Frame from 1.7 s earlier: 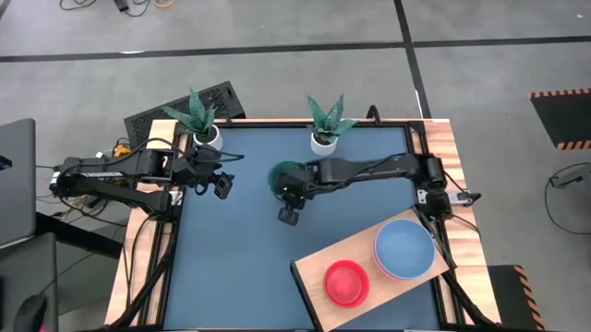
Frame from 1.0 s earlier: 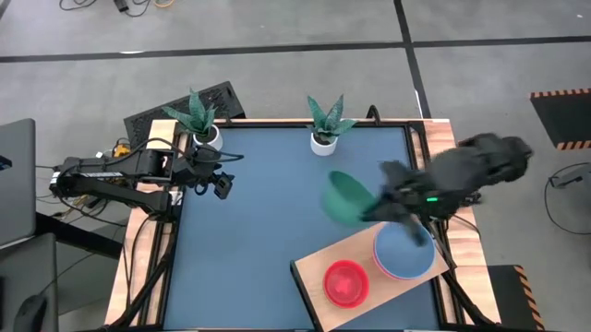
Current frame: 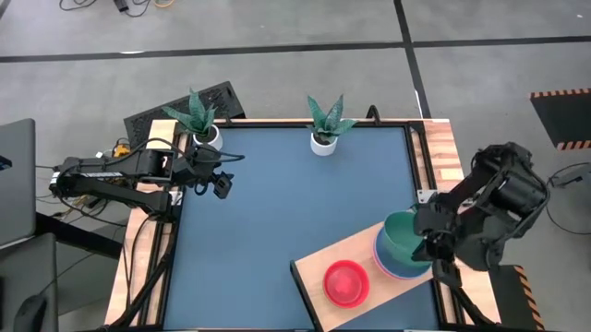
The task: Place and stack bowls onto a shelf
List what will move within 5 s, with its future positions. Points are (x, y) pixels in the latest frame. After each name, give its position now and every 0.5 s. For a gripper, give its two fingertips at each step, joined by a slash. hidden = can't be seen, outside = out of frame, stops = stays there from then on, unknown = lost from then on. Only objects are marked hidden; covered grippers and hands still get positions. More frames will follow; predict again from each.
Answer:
green bowl: (410, 238) (406, 245) (402, 252) (405, 250) (407, 250) (408, 249) stops
robot's left gripper: (223, 165)/(234, 175) (223, 165)/(234, 175) (223, 165)/(234, 175) (222, 163)/(233, 173) (222, 163)/(233, 173) (222, 163)/(233, 173) (222, 163)/(233, 173) (224, 166)/(235, 175) (268, 181)/(270, 192) (278, 199)/(282, 210) (279, 200)/(283, 211)
robot's right gripper: (414, 261)/(414, 258) (405, 259)/(406, 252) (388, 248)/(389, 244) (368, 261)/(370, 258) (359, 253)/(360, 250) (360, 252)/(361, 249) (360, 250)/(361, 248) (373, 262)/(374, 260) (374, 250)/(375, 248) (391, 268)/(392, 267) (387, 264)/(387, 262)

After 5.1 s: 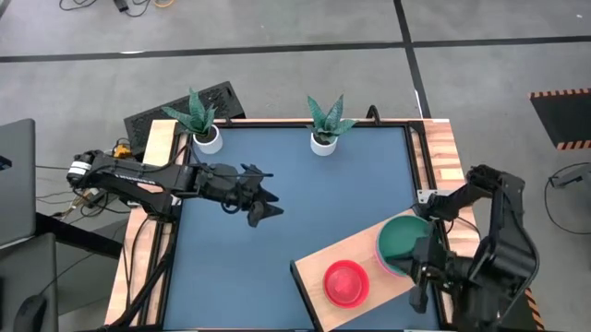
robot's left gripper: (279, 200)/(283, 210) (279, 199)/(283, 209) (282, 190)/(286, 199) (263, 138)/(261, 153) (231, 121)/(227, 144) (243, 152)/(236, 170) (232, 164)/(226, 177) (230, 178)/(222, 189) (232, 185)/(225, 195) (232, 185)/(224, 197) (235, 190)/(230, 203)
robot's right gripper: (385, 257)/(385, 256) (366, 211)/(366, 210) (363, 173)/(365, 171) (414, 119)/(415, 117) (435, 134)/(434, 132) (442, 149)/(441, 147) (422, 162)/(421, 160) (396, 181)/(396, 179) (384, 180)/(384, 178) (380, 177)/(381, 175) (372, 183)/(372, 181)

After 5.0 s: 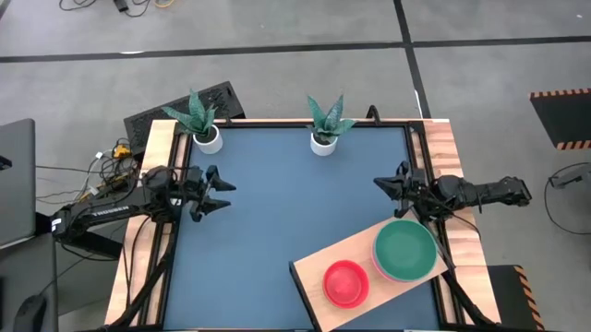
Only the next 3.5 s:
robot's left gripper: (235, 190)/(230, 203) (236, 199)/(231, 212) (233, 213)/(225, 228) (232, 203)/(226, 218) (233, 194)/(230, 208) stops

